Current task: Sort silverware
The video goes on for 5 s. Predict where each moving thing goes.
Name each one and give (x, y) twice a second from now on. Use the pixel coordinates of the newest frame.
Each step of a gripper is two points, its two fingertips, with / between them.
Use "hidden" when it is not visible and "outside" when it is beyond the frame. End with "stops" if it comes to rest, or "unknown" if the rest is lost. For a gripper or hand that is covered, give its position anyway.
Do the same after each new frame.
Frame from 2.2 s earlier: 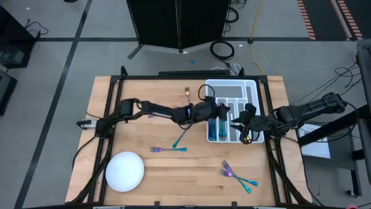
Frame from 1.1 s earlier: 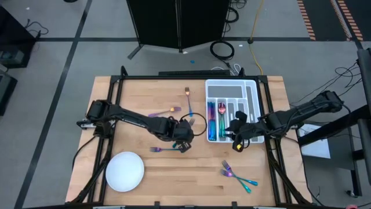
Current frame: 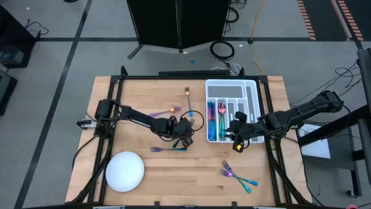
iridescent fork: (183, 133) (185, 129) (199, 125) (215, 121) (231, 117) (233, 115) (232, 116) (232, 117) (232, 120) stops
robot's left gripper: (186, 129)/(187, 132) (187, 127)/(187, 128) (201, 118)/(201, 118) (215, 115)/(215, 115) (233, 113)/(233, 113) (234, 110)/(234, 110) (233, 111)/(233, 111) (233, 112)/(234, 111) (235, 110)/(237, 110) (237, 101)/(238, 102) (212, 86)/(214, 88)
robot's right gripper: (224, 135)/(225, 132) (224, 136)/(225, 132) (228, 134)/(228, 131) (229, 134)/(230, 131) (232, 132)/(232, 128) stops

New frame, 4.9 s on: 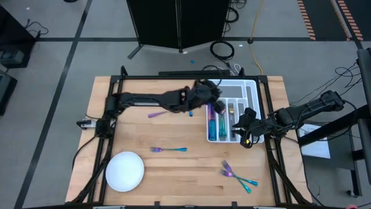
iridescent fork: (232, 121) (232, 121) (232, 121) (232, 121) (233, 121) (234, 119) (232, 112) (222, 115) (208, 126) (200, 131) (201, 132)
robot's left gripper: (220, 89)/(222, 91) (197, 97)/(199, 99) (186, 111)/(187, 113) (185, 113)/(185, 115) (185, 113)/(185, 115) (185, 113)/(185, 115) (185, 112)/(185, 115) (193, 109)/(193, 110) (194, 127)/(194, 130) (199, 134)/(198, 136) (203, 135)/(202, 138)
robot's right gripper: (232, 131)/(233, 127) (231, 127)/(233, 124) (231, 119)/(234, 118) (232, 120)/(235, 118) (231, 124)/(233, 123) (234, 121)/(234, 121) (235, 112)/(235, 112) (217, 107)/(217, 107) (209, 126)/(209, 126) (205, 134)/(205, 134) (204, 135)/(204, 135)

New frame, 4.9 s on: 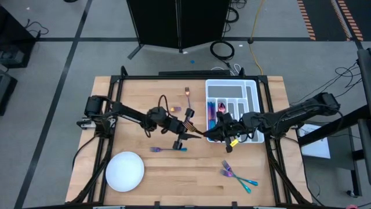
iridescent fork: (201, 132) (202, 133) (201, 133) (200, 138) (198, 143) (198, 146) (199, 147) (200, 146) (201, 146) (203, 142) (210, 132)
robot's left gripper: (203, 135)/(202, 138) (203, 134)/(202, 137) (202, 133)/(201, 136) (202, 134)/(202, 134) (199, 138)/(199, 138) (199, 146)/(199, 146) (199, 148)/(199, 148) (201, 147)/(201, 147) (203, 146)/(203, 146) (203, 144)/(203, 145) (211, 132)/(209, 137)
robot's right gripper: (203, 135)/(203, 135) (205, 136)/(205, 136) (205, 135)/(205, 135) (205, 135)/(205, 135) (212, 137)/(210, 131) (208, 152)/(204, 144) (207, 157)/(203, 150) (203, 149)/(203, 149) (202, 147)/(202, 147) (201, 144)/(201, 144) (208, 132)/(208, 132)

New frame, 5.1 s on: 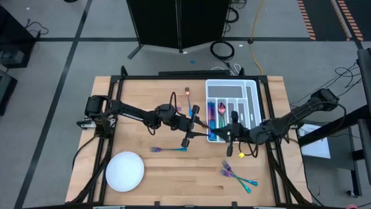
iridescent fork: (212, 129) (218, 137) (224, 144) (227, 154) (214, 168) (203, 168) (197, 161) (194, 160) (195, 146) (197, 132) (199, 119)
robot's left gripper: (211, 130)/(209, 136) (211, 124)/(210, 130) (208, 129)/(206, 135) (205, 144)/(201, 149) (201, 158)/(197, 163) (199, 162)/(195, 166) (199, 163)/(194, 167) (198, 163)/(194, 167) (198, 163)/(198, 163) (199, 158)/(198, 158) (202, 115)/(202, 116)
robot's right gripper: (211, 130)/(211, 130) (222, 125)/(222, 125) (226, 128)/(226, 128) (227, 153)/(227, 153) (214, 171)/(214, 171) (203, 169)/(203, 169) (201, 162)/(201, 162) (199, 159)/(199, 159) (199, 158)/(199, 158) (206, 147)/(204, 144) (215, 123)/(216, 119)

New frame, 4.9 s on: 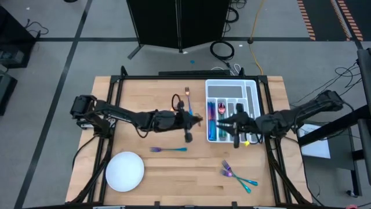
iridescent fork: (198, 120) (201, 119) (202, 120) (203, 120) (204, 121) (206, 123) (206, 126) stops
robot's left gripper: (203, 118)/(203, 119) (206, 119)/(206, 119) (206, 119)/(206, 119) (207, 119)/(207, 119) (207, 122)/(207, 123) (208, 126)/(208, 127) (208, 129)/(208, 134) (209, 127)/(209, 133) (209, 127)/(209, 133) (209, 129)/(209, 130) (209, 129)/(209, 129)
robot's right gripper: (217, 126)/(217, 123) (206, 120)/(208, 116) (204, 120)/(206, 116) (202, 115)/(203, 113) (203, 115)/(203, 115) (208, 117)/(208, 117) (206, 120)/(206, 120) (212, 121)/(212, 121) (210, 121)/(210, 121) (210, 121)/(210, 121) (214, 122)/(216, 115)

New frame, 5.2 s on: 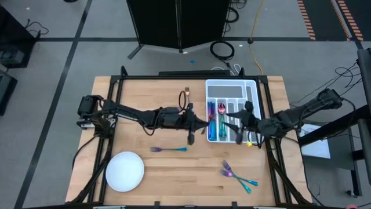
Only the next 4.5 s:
iridescent fork: (207, 125) (220, 121) (232, 118) (238, 116) (235, 117) (230, 117) stops
robot's left gripper: (210, 124)/(210, 124) (227, 119)/(227, 119) (239, 115)/(239, 115) (241, 117)/(241, 117) (235, 115)/(235, 115) (232, 115)/(232, 115) (230, 115)/(230, 115) (230, 115)/(232, 115) (231, 113)/(233, 114) (231, 100)/(233, 102)
robot's right gripper: (223, 122)/(225, 114) (236, 122)/(238, 117) (236, 122)/(239, 116) (236, 122)/(239, 116) (237, 121)/(239, 115) (237, 121)/(239, 115) (233, 124)/(235, 117) stops

